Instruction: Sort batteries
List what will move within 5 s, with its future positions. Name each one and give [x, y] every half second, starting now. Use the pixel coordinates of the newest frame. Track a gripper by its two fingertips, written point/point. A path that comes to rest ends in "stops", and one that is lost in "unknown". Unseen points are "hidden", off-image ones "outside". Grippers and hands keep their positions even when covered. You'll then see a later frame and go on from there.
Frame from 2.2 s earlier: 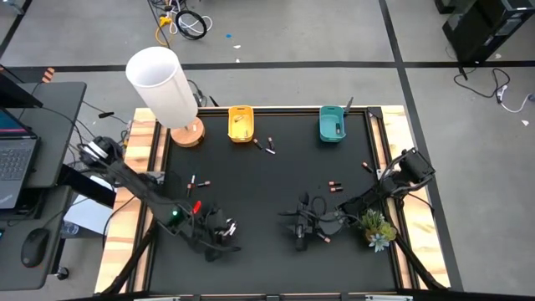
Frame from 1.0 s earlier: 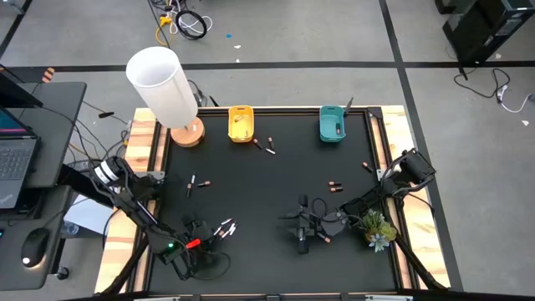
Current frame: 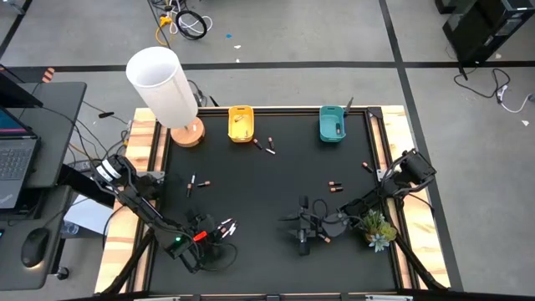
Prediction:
silver battery: [232, 230] [232, 230] [238, 233] [247, 236] [252, 238] [257, 240] stops
silver battery: [226, 233] [226, 234] [231, 239] stops
left gripper: [219, 226]/[223, 233] [219, 225]/[223, 233] [222, 224]/[227, 234] [219, 224]/[224, 235] [220, 216]/[223, 228] [221, 207]/[222, 221] [221, 204]/[221, 218] [221, 210]/[220, 222] [220, 215]/[218, 227] stops
right gripper: [278, 220]/[288, 232] [278, 221]/[288, 232] [278, 221]/[288, 232] [269, 233]/[273, 243] [266, 229]/[270, 239] [263, 224]/[268, 236] [261, 221]/[267, 233] stops

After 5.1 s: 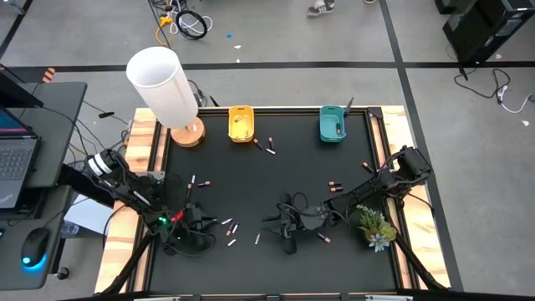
silver battery: [211, 222] [213, 222] [226, 186] [236, 141] [242, 124] hidden [245, 133] stops
silver battery: [257, 238] [257, 238] [257, 238] [257, 238] [257, 238] [257, 238] [257, 238] [257, 238] [256, 237] [252, 210] [247, 178]
left gripper: [217, 218]/[216, 224] [217, 220]/[216, 224] [229, 183]/[230, 187] [237, 138]/[239, 143] [244, 118]/[247, 124] [243, 129]/[248, 139] [238, 166]/[243, 176] [235, 176]/[240, 187] [234, 179]/[234, 191] [230, 180]/[231, 191] [224, 182]/[227, 191]
right gripper: [262, 220]/[267, 230] [262, 218]/[265, 228] [263, 211]/[268, 220] [270, 199]/[275, 208] [275, 194]/[280, 203] [275, 199]/[278, 209] [261, 223]/[268, 233] [254, 233]/[261, 242] [255, 234]/[258, 239] [251, 208]/[254, 213] [247, 175]/[249, 180]

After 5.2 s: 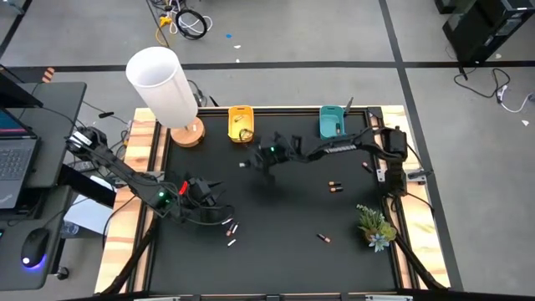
silver battery: [245, 165] hidden hidden hidden [244, 122] stops
left gripper: [222, 182]/[225, 191] [220, 180]/[224, 190] [218, 180]/[223, 189] [220, 184]/[223, 195] [225, 187]/[229, 197] [226, 191]/[230, 201] [226, 192]/[229, 204] [225, 194]/[229, 208] [225, 197]/[228, 212] [227, 204]/[227, 218] [219, 212]/[223, 225]
right gripper: [245, 162]/[247, 167] [237, 129]/[239, 133] [238, 122]/[240, 128] [238, 136]/[240, 148] [247, 195]/[249, 206] [257, 199]/[256, 209] [256, 206]/[255, 216] [255, 212]/[253, 222] [253, 218]/[252, 229] [249, 224]/[251, 237] [250, 229]/[253, 241]

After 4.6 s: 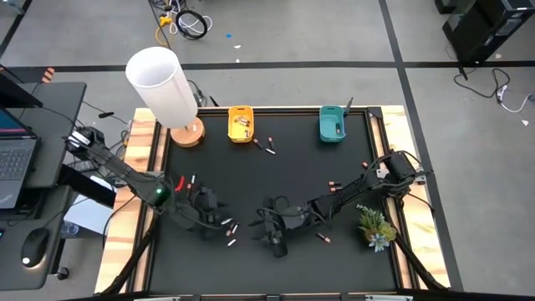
left gripper: [227, 205]/[227, 219] [217, 214]/[222, 227] [219, 210]/[216, 218] [223, 207]/[218, 213] [231, 191]/[226, 195] [225, 180]/[220, 185] [211, 178]/[205, 186] [207, 179]/[202, 187] [205, 181]/[203, 187] [210, 183]/[209, 188] [228, 188]/[227, 193]
right gripper: [248, 225]/[251, 238] [251, 229]/[253, 242] [249, 223]/[252, 235] [250, 220]/[252, 232] [251, 220]/[253, 232] [250, 220]/[252, 232] [250, 221]/[252, 233] [250, 223]/[252, 234] [250, 223]/[252, 234] [250, 222]/[253, 233] [252, 212]/[257, 225]

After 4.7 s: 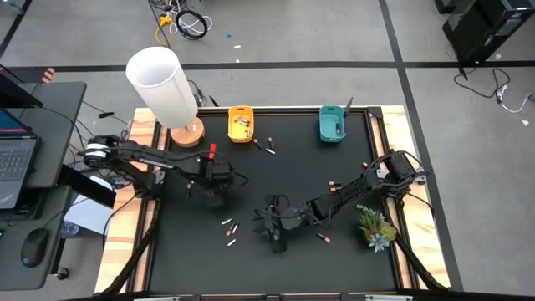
black and copper battery: hidden [241, 195] [253, 201] [257, 206] [257, 203] [257, 202] [262, 190] [302, 131] hidden hidden hidden
left gripper: [214, 184]/[212, 189] [238, 191]/[237, 196] [254, 199]/[253, 204] [257, 203]/[256, 208] [257, 201]/[256, 207] [256, 200]/[254, 209] [250, 189]/[249, 206] [247, 193]/[248, 205] [247, 195]/[248, 206] [247, 195]/[248, 208] [239, 204]/[241, 215]
right gripper: [251, 221]/[253, 232] [254, 206]/[260, 220] [253, 196]/[257, 209] [256, 196]/[259, 210] [255, 199]/[258, 207] [256, 201]/[257, 205] [262, 187]/[262, 192] [303, 129]/[300, 134] [328, 116]/[326, 122] [332, 115]/[328, 123] [322, 123]/[316, 135]

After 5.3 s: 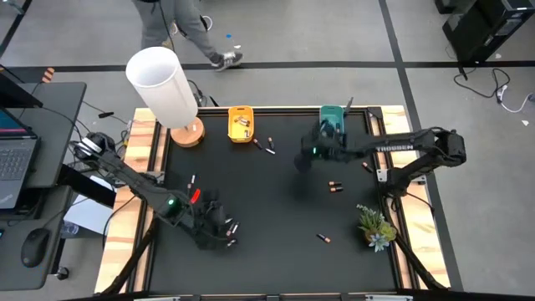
silver battery: [227, 222] [227, 222] [227, 222] [227, 222] [226, 221] [226, 220] [226, 219] [226, 217] [224, 215] [230, 209] [237, 205]
left gripper: [228, 214]/[232, 225] [219, 218]/[223, 230] [213, 221]/[217, 233] [220, 219]/[223, 231] [225, 217]/[226, 227] [226, 216]/[227, 225] [228, 215]/[228, 223] [228, 214]/[229, 219] [227, 212]/[228, 216] [233, 207]/[233, 212] [240, 202]/[240, 207]
right gripper: [305, 138]/[300, 150] [281, 183]/[278, 196] [259, 221]/[258, 234] [250, 226]/[252, 241] [249, 225]/[252, 241] [249, 225]/[251, 241] [249, 224]/[251, 241] [250, 226]/[251, 242] [249, 226]/[252, 238] [252, 213]/[253, 224] [254, 201]/[254, 213]

